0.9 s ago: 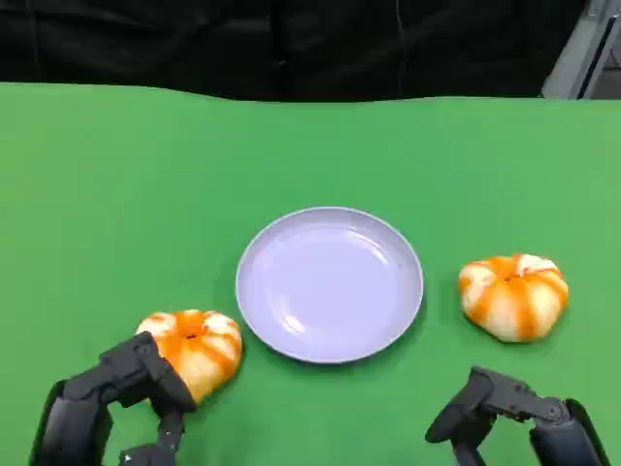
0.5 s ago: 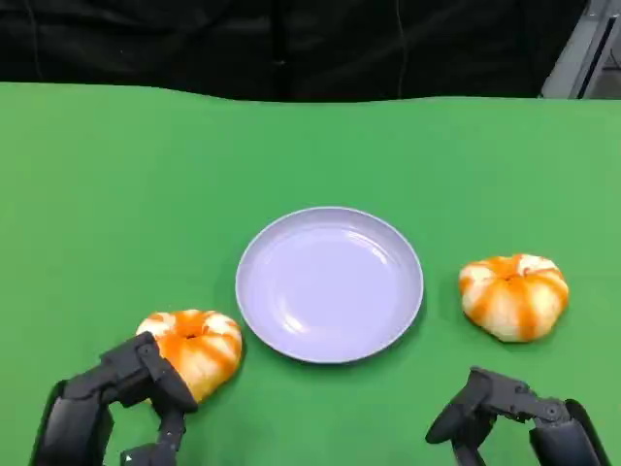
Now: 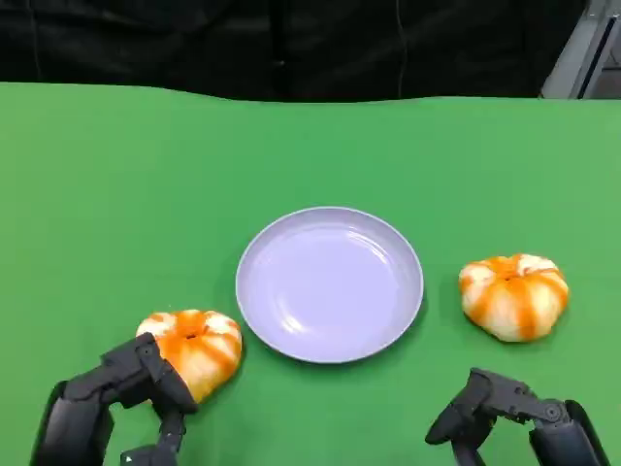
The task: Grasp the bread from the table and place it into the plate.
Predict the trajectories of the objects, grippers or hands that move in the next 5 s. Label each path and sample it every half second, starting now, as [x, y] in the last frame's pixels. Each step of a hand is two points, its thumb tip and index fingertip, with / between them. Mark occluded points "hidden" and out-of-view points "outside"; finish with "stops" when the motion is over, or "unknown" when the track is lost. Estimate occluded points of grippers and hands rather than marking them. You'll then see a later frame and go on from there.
orange-striped bread bun: [188, 356] [188, 356] [188, 356] [194, 341] [193, 342] [189, 348] [180, 362] [172, 376] [217, 340] [262, 305] [308, 269]
left robot hand: [176, 410]/[194, 410] [210, 421]/[213, 329] [190, 406]/[201, 289] [209, 387]/[218, 275] [214, 393]/[224, 282] [213, 399]/[224, 301] [203, 405]/[215, 339] [192, 412]/[206, 377] [235, 377]/[250, 345] [279, 342]/[295, 313] [322, 308]/[340, 282]
right robot hand: [459, 439]/[428, 441] [453, 446]/[420, 446] [445, 450]/[412, 450] [442, 454]/[409, 454] [441, 454]/[408, 454] [440, 452]/[407, 453] [438, 448]/[405, 448] [437, 443]/[404, 444] [433, 445]/[400, 445] [430, 447]/[397, 447] [427, 449]/[393, 449]

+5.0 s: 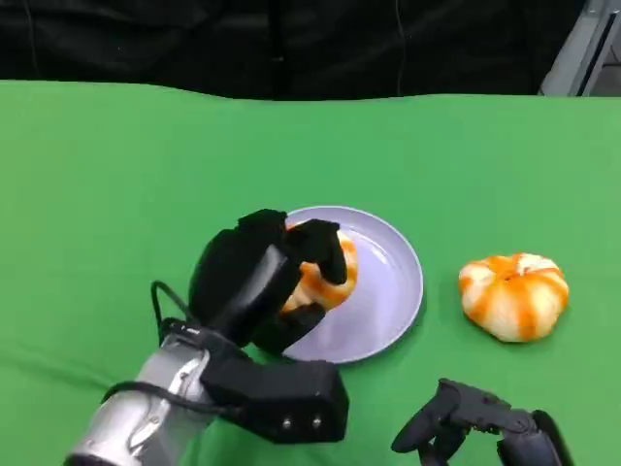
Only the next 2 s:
orange-striped bread bun: [308, 269] [314, 283] [320, 298] [322, 304] [322, 304]
left robot hand: [322, 308]/[340, 282] [312, 337]/[327, 266] [303, 366]/[315, 250] [263, 397]/[276, 300] [215, 421]/[245, 398]
right robot hand: [427, 449]/[393, 449] [425, 448]/[390, 449] [424, 448]/[387, 449] [438, 442]/[402, 443] [465, 433]/[430, 432]

